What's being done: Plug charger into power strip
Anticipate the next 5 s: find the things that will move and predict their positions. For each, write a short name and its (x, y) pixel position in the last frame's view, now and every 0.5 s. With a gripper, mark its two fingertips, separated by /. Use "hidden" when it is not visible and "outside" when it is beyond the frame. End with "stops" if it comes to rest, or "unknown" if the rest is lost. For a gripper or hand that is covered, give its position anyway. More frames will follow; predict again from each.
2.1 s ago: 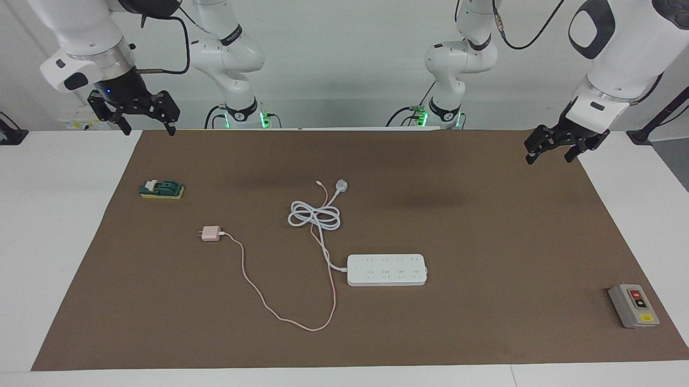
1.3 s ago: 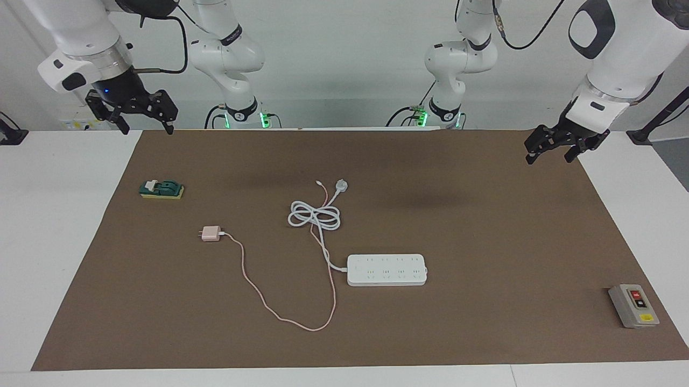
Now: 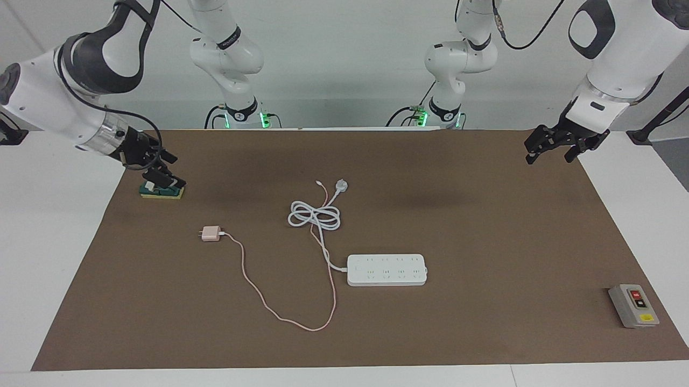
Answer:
pink charger with cable: (211, 233) (211, 233) (211, 233) (211, 233) (211, 233) (212, 232) (213, 231) (218, 229) (240, 219) (276, 208) (301, 207)
robot's left gripper: (531, 161)/(567, 159) (531, 161)/(567, 159) (532, 160)/(568, 158) (510, 163)/(538, 169) (464, 168)/(477, 183) (405, 177)/(410, 197) (402, 206)/(399, 223) (382, 204)/(378, 221) (364, 205)/(360, 221) (368, 208)/(365, 224) (375, 210)/(370, 226)
robot's right gripper: (174, 160)/(183, 183) (195, 188)/(193, 214) (212, 206)/(210, 233) (210, 215)/(210, 241) (209, 218)/(207, 243) (210, 220)/(209, 245) (213, 227)/(212, 240) (218, 227)/(218, 240) (241, 213)/(241, 227) (276, 204)/(278, 218) (312, 204)/(314, 218)

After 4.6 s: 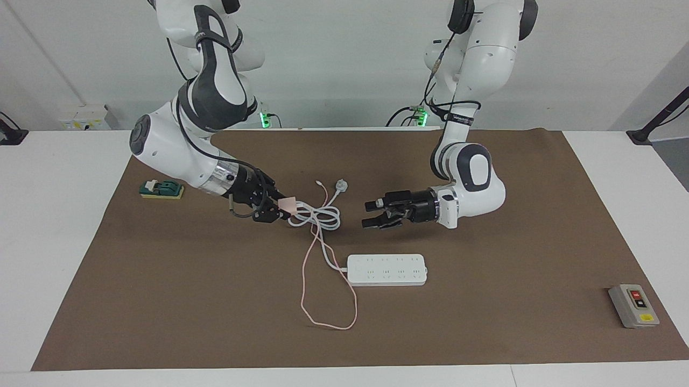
pink charger with cable: (286, 205) (307, 207) (343, 223) (359, 221) (367, 219) (367, 220) (367, 221) (375, 225) (395, 233) (433, 231) (495, 213)
robot's left gripper: (369, 208)/(365, 224) (375, 210)/(370, 226) (374, 210)/(370, 227) (374, 210)/(370, 227) (372, 209)/(368, 226) (366, 214)/(365, 224) (365, 216)/(364, 222) (370, 221)/(370, 227) (396, 231)/(396, 236) (448, 226)/(450, 229) (503, 207)/(508, 207)
robot's right gripper: (284, 202)/(286, 216) (320, 204)/(322, 219) (343, 218)/(345, 233) (354, 218)/(356, 233) (362, 213)/(365, 228) (362, 213)/(365, 228) (361, 213)/(364, 231) (348, 210)/(351, 240) (309, 199)/(310, 229) (254, 181)/(267, 204) (199, 175)/(232, 183)

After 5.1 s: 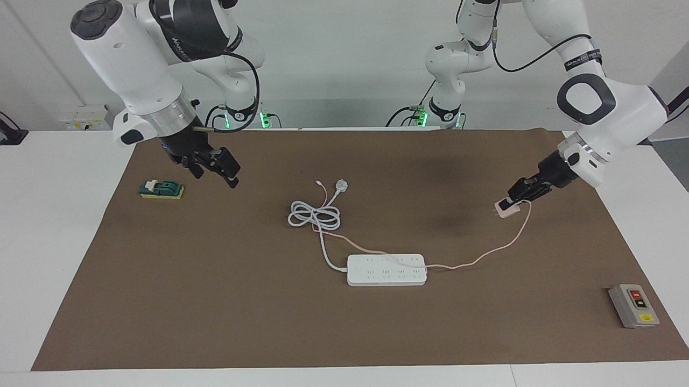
pink charger with cable: (507, 207) (527, 216) (525, 219) (513, 226) (483, 242) (451, 256) (430, 259) (428, 258) (428, 257) (424, 255) (418, 254)
robot's left gripper: (505, 206)/(511, 206) (522, 216)/(528, 214) (520, 216)/(525, 211) (516, 228)/(516, 220) (486, 245)/(486, 235) (438, 265)/(438, 255) (426, 261)/(425, 251) (431, 265)/(429, 255) (430, 262)/(428, 252) (423, 260)/(420, 250) (420, 259)/(418, 250)
robot's right gripper: (186, 174)/(221, 179) (133, 146)/(175, 143) (127, 124)/(168, 123) stops

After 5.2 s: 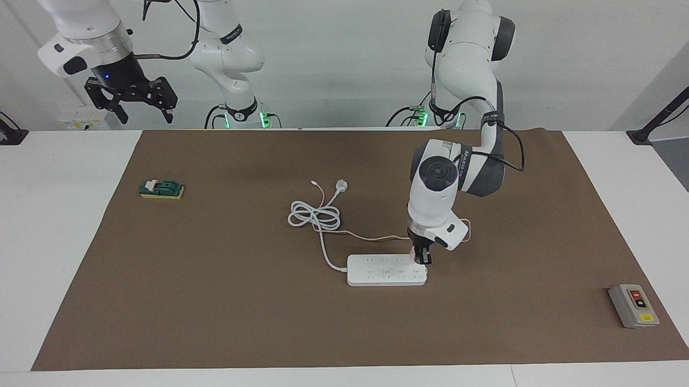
robot's left gripper: (419, 259)/(417, 250) (419, 261)/(417, 251) (419, 261)/(417, 251) (416, 260)/(415, 251) (417, 260)/(415, 251) (417, 261)/(415, 251) (416, 261)/(414, 252) (416, 263)/(415, 250) (437, 264)/(432, 235) (463, 232)/(468, 205) (509, 197)/(530, 178)

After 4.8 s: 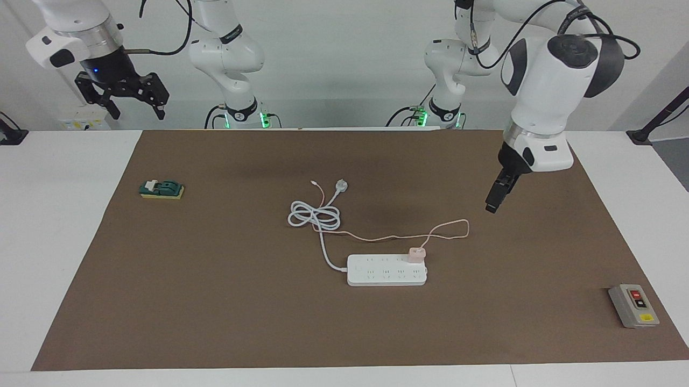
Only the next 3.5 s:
robot's left gripper: (487, 213)/(500, 189) (527, 181)/(555, 167) (544, 147)/(579, 140) (532, 147)/(566, 141) (533, 148)/(567, 142) (527, 148)/(562, 143) (519, 147)/(553, 143) (509, 144)/(543, 141)

